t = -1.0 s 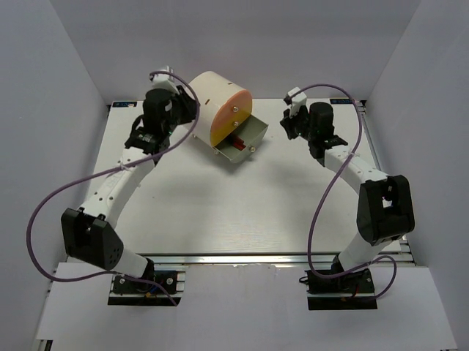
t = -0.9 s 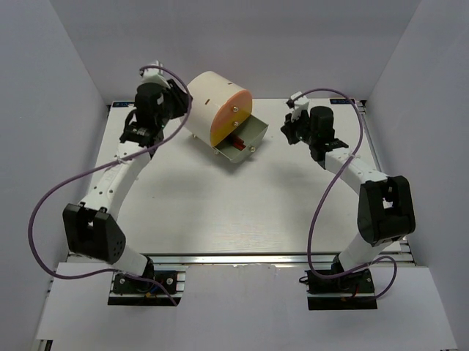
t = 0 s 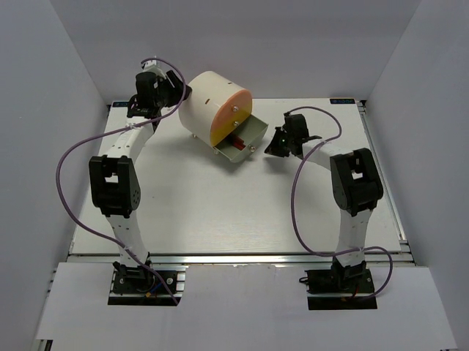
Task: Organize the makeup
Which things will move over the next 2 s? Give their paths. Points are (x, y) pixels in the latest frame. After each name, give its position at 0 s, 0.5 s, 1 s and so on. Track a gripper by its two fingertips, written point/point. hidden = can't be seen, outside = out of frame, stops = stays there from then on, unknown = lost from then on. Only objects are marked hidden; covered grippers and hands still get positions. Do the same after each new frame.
grey-green organizer drawer: (241, 138) (232, 133) (226, 129) stops
robot's left gripper: (180, 93)/(191, 89) (183, 92)/(193, 89) (182, 93)/(193, 89) (164, 101)/(182, 93) (157, 130)/(175, 125)
robot's right gripper: (266, 152)/(266, 152) (243, 143)/(243, 143) (238, 137)/(238, 137) (265, 131)/(282, 128) (285, 142)/(306, 136)

